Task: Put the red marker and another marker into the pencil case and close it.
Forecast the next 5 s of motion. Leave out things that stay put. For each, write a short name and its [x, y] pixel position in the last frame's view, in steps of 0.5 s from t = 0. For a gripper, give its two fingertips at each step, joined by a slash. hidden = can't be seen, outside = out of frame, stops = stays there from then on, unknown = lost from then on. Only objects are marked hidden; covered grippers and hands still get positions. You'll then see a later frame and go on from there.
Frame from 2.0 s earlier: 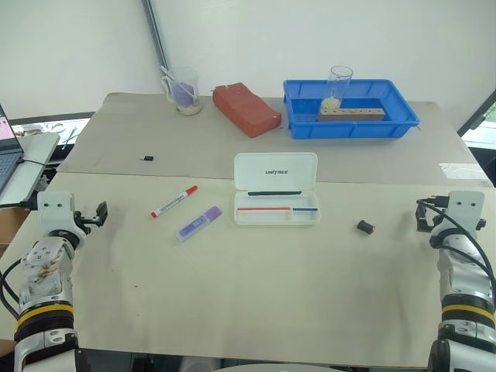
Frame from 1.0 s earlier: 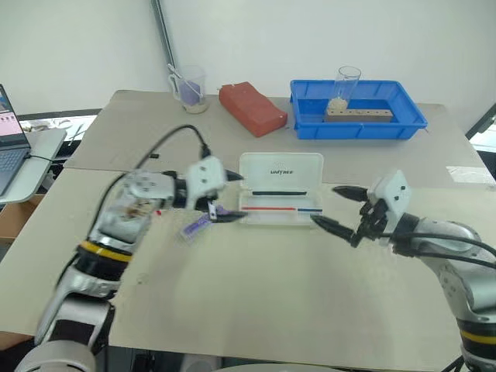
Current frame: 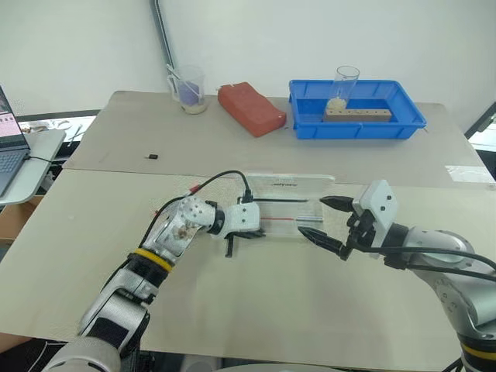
white plastic pencil case: [284, 207] [278, 220] [277, 218] stops
white marker with red cap: [177, 201] [177, 201] [177, 201] hidden [177, 201] [184, 202] [201, 204] [274, 223] stops
left gripper: [266, 235]/[264, 229] [261, 255]/[260, 250] [260, 254]/[259, 231] [255, 239]/[251, 203] [205, 216]/[194, 197] [183, 206]/[176, 198] [191, 212]/[187, 203] [263, 226]/[262, 218] [269, 234]/[271, 205] [226, 215]/[218, 188] [205, 223]/[197, 214]
right gripper: [297, 227]/[319, 200] [298, 243]/[316, 213] [297, 244]/[314, 213] [297, 243]/[313, 212] [250, 213]/[265, 174] [245, 211]/[260, 171] [279, 242]/[294, 206] [291, 250]/[306, 215] [291, 246]/[308, 213] [275, 240]/[290, 206] [259, 243]/[270, 205]

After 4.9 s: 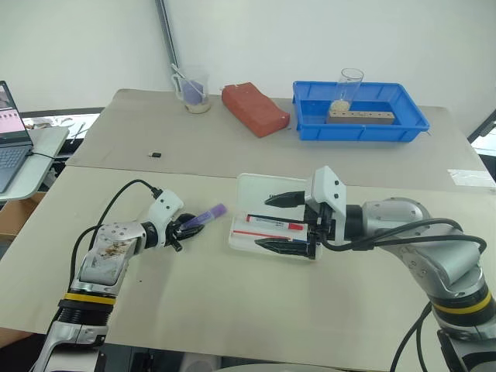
purple highlighter marker: [201, 220] [207, 205] [253, 235] [262, 242] stops
small black eraser: hidden hidden hidden hidden hidden [369, 229] [365, 230] [334, 236] [308, 247] stops
left gripper: [205, 226]/[197, 217] [205, 215]/[198, 202] [247, 243]/[246, 227] [255, 253]/[258, 225] [262, 253]/[267, 217] [286, 244]/[295, 199] [287, 244]/[296, 198] [270, 253]/[278, 209] [265, 263]/[273, 219] [256, 230]/[259, 190] [249, 153]/[246, 150]
right gripper: [254, 241]/[264, 202] [278, 249]/[291, 215] [289, 247]/[304, 215] [295, 247]/[312, 217] [313, 244]/[331, 216] [353, 243]/[370, 221] [354, 236]/[362, 224] [325, 238]/[327, 231] [300, 251]/[301, 244] [300, 246]/[308, 215] [294, 211]/[311, 177]

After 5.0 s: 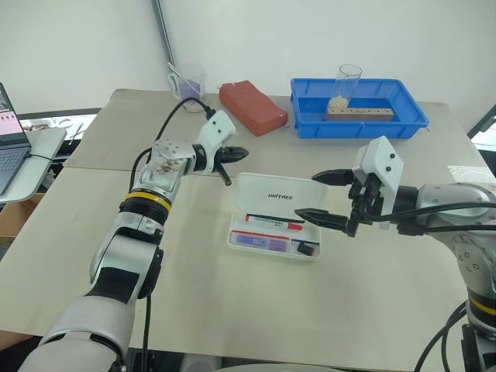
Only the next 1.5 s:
white plastic pencil case: [277, 216] [276, 230] [276, 236] [277, 236]
left gripper: [249, 153]/[246, 150] [250, 203]/[249, 198] [255, 228]/[253, 223] [257, 225]/[256, 215]
right gripper: [294, 211]/[311, 177] [290, 221]/[306, 188] [288, 231]/[302, 199] [289, 237]/[301, 205]

